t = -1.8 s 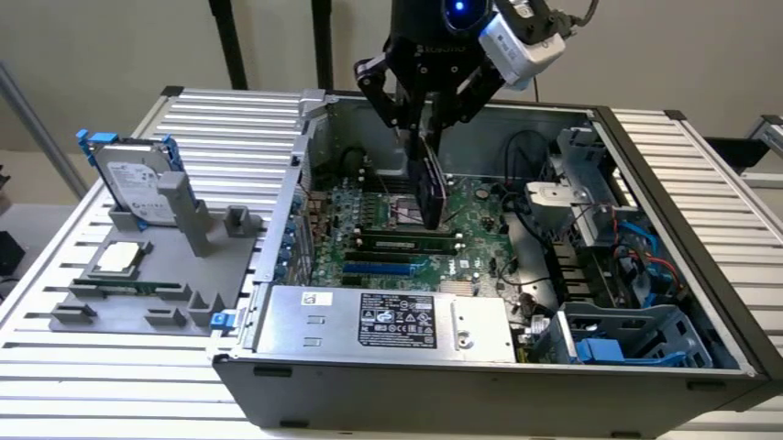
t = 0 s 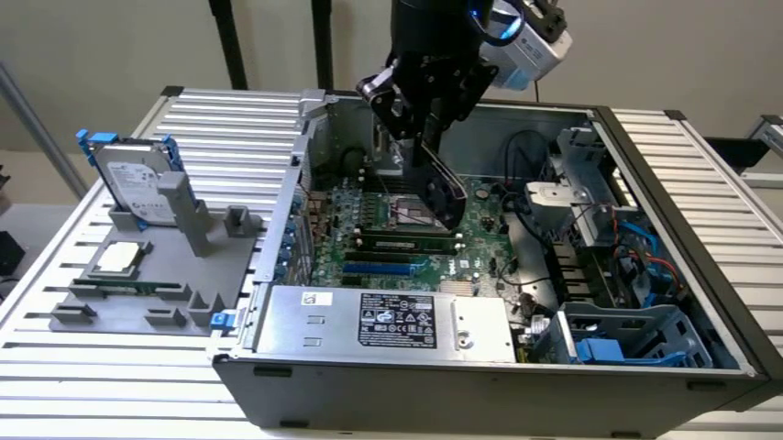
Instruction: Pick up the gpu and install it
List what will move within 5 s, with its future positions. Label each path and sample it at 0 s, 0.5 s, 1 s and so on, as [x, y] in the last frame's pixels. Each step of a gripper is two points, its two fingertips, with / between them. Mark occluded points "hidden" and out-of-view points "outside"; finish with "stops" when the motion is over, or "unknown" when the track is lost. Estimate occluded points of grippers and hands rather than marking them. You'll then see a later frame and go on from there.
graphics card with black cooler: [421, 174] [420, 174] [420, 174] [420, 175] [419, 177] [418, 179] [417, 181] [416, 183] [415, 186] [414, 189] [412, 194]
gripper: [422, 158]/[422, 158] [422, 159]/[422, 159] [422, 161]/[422, 161] [422, 163]/[422, 163] [422, 166]/[422, 166] [422, 168]/[422, 168] [421, 173]/[421, 173] [419, 176]/[419, 176] [418, 180]/[418, 180] [417, 184]/[417, 184] [416, 188]/[416, 188]

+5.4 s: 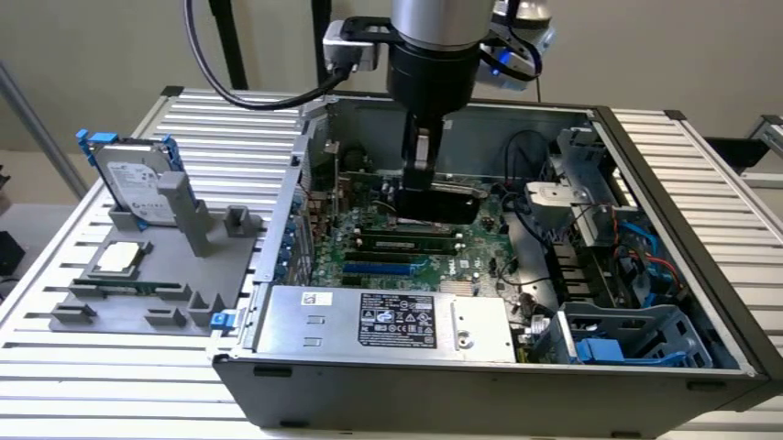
graphics card with black cooler: [410, 198] [405, 206] [400, 213] [394, 219] [387, 226] [381, 232] [376, 238] [375, 242] [373, 247] stops
gripper: [414, 192]/[414, 192] [412, 199]/[412, 199] [404, 209]/[404, 209] [390, 217]/[390, 217] [385, 222]/[385, 222] [383, 227]/[383, 227] [380, 232]/[380, 232] [380, 237]/[380, 237] [380, 242]/[380, 242] stops

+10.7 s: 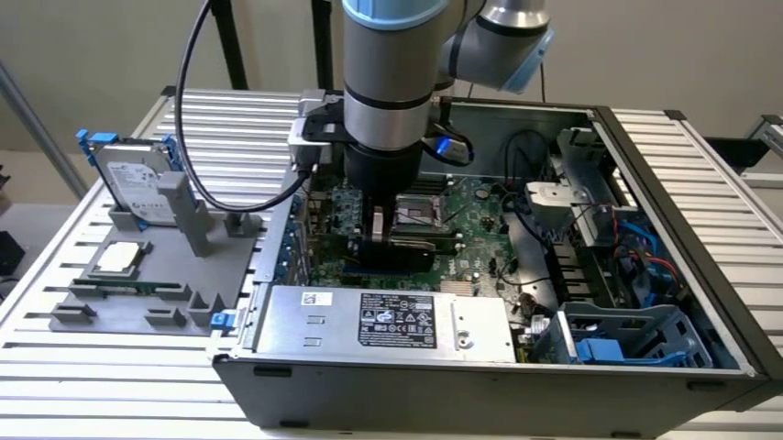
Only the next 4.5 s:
gripper: [377, 248]/[377, 248] [376, 248]/[376, 248] [375, 248]/[375, 248] [375, 248]/[375, 248] [374, 249]/[374, 249] [374, 250]/[374, 250] [376, 218]/[374, 271] [377, 207]/[374, 261] [377, 207]/[375, 240] [376, 223]/[376, 223]

